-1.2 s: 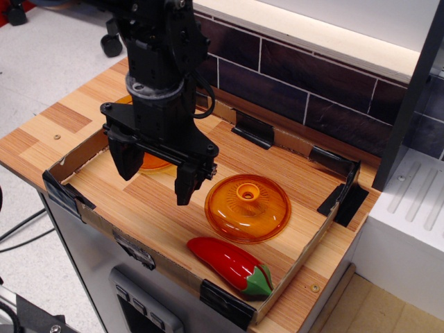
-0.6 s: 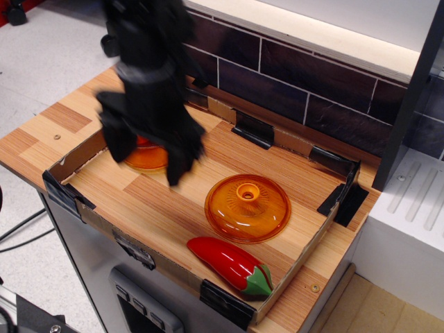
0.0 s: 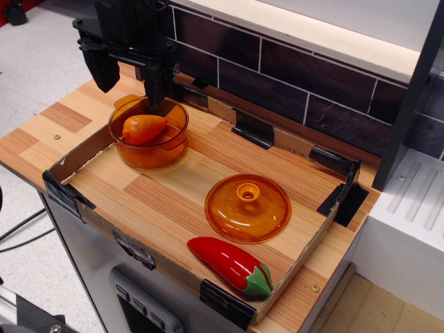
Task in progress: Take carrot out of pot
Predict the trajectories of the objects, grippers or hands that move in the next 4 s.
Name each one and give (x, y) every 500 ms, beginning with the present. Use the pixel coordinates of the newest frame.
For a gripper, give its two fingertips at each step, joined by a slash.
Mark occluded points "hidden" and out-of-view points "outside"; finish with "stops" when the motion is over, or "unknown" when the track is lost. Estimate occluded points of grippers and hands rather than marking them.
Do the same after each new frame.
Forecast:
orange toy carrot: (144, 128) (144, 128) (146, 128) (147, 129) (144, 116) (143, 123) (144, 155) (146, 187) (147, 207)
black robot gripper: (105, 92)/(155, 108) (114, 105)/(159, 122) (121, 126)/(165, 139) (127, 136)/(164, 146) (126, 123)/(160, 133) (123, 128)/(158, 142) (123, 160)/(160, 178) (124, 192)/(161, 215) (124, 212)/(162, 237)

